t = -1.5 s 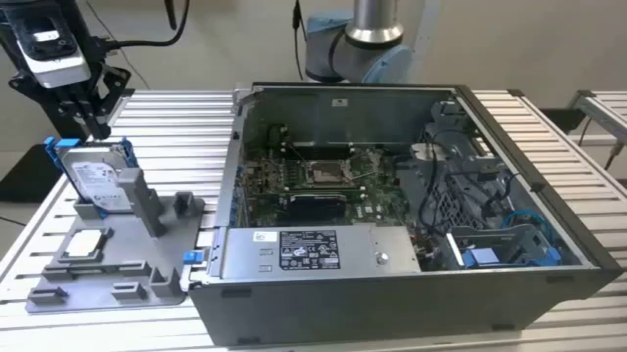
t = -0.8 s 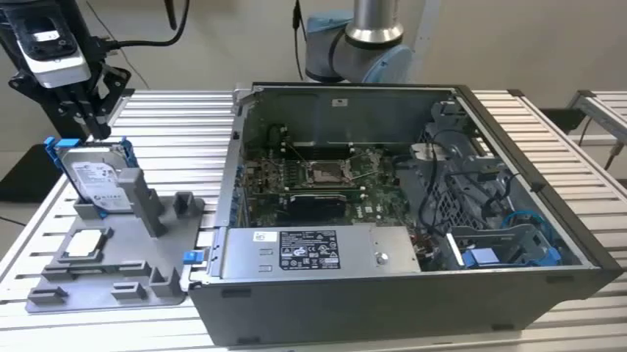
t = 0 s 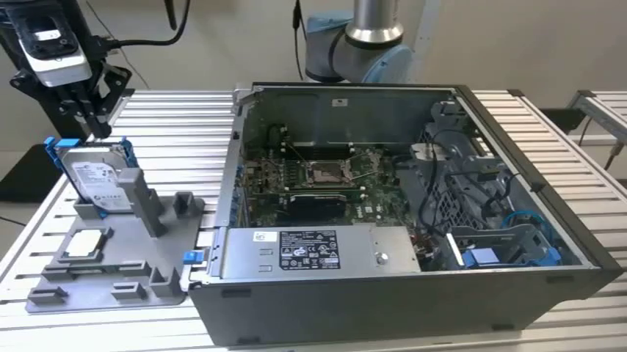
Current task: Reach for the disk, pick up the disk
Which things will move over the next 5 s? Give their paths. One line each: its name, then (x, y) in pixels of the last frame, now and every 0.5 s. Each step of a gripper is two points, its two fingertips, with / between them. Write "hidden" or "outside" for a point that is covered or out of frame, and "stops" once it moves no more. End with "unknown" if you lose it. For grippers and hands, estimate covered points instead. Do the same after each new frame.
gripper: (107, 134)/(107, 134) (103, 129)/(103, 129) (89, 127)/(89, 127) (72, 128)/(72, 128) (58, 129)/(58, 129) (59, 128)/(59, 128) (61, 128)/(61, 128) stops

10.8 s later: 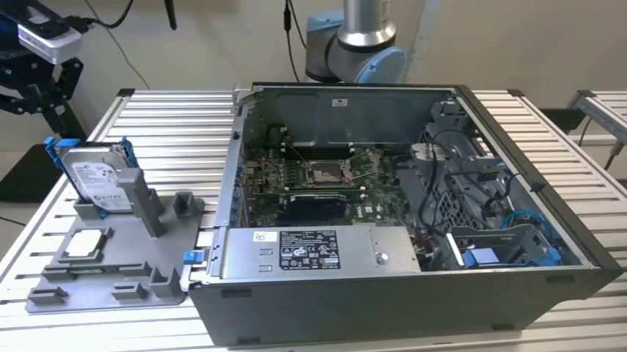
gripper: (62, 129)/(62, 129) (61, 129)/(61, 129) (61, 130)/(61, 130) (60, 130)/(60, 130) (60, 130)/(60, 130) (60, 131)/(60, 131) (60, 132)/(60, 132) (60, 133)/(60, 133) (61, 133)/(61, 133) (75, 109)/(38, 145) (75, 111)/(41, 147)

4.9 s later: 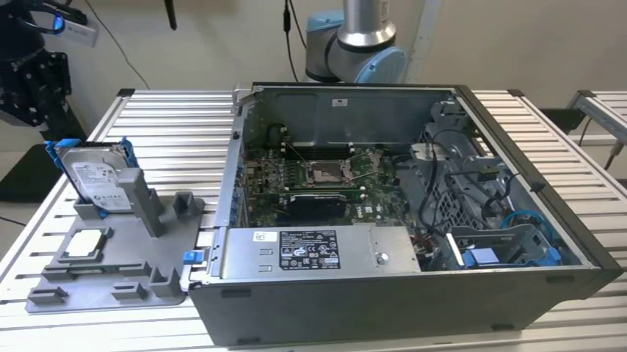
gripper: (75, 110)/(40, 146) (75, 114)/(45, 150) (76, 118)/(50, 154) (79, 121)/(55, 157) (83, 125)/(58, 162) (86, 129)/(63, 166) (89, 133)/(67, 169) (91, 137)/(68, 173) (92, 142)/(69, 178) (92, 146)/(70, 183) (95, 150)/(74, 187)

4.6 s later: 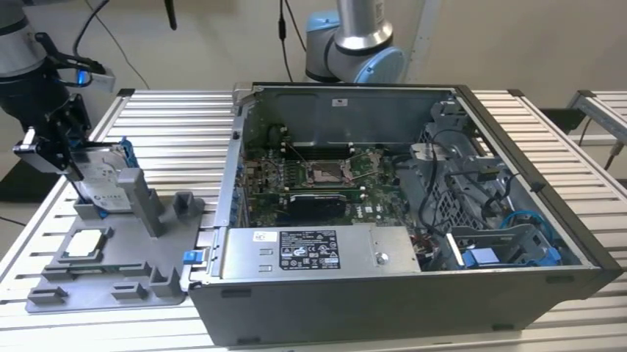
gripper: (92, 147)/(71, 184) (95, 150)/(74, 187) (97, 151)/(76, 188) (91, 174)/(91, 174) stops

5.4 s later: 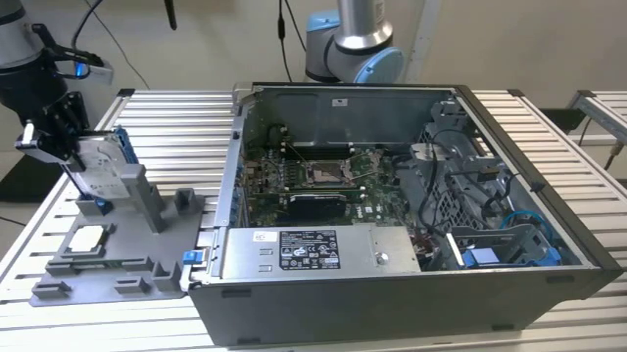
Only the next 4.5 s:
hard disk in blue caddy: (99, 166) (96, 159) (92, 149) (87, 137) (79, 123) (72, 109) (64, 95) (57, 81) (50, 68) (43, 57)
gripper: (86, 166)/(86, 166) (81, 157)/(81, 157) (74, 147)/(74, 147) (67, 135)/(67, 135) (59, 122)/(59, 122) (50, 108)/(50, 108) (42, 94)/(42, 94) (32, 78)/(32, 78) (23, 64)/(23, 64) (16, 53)/(16, 53)

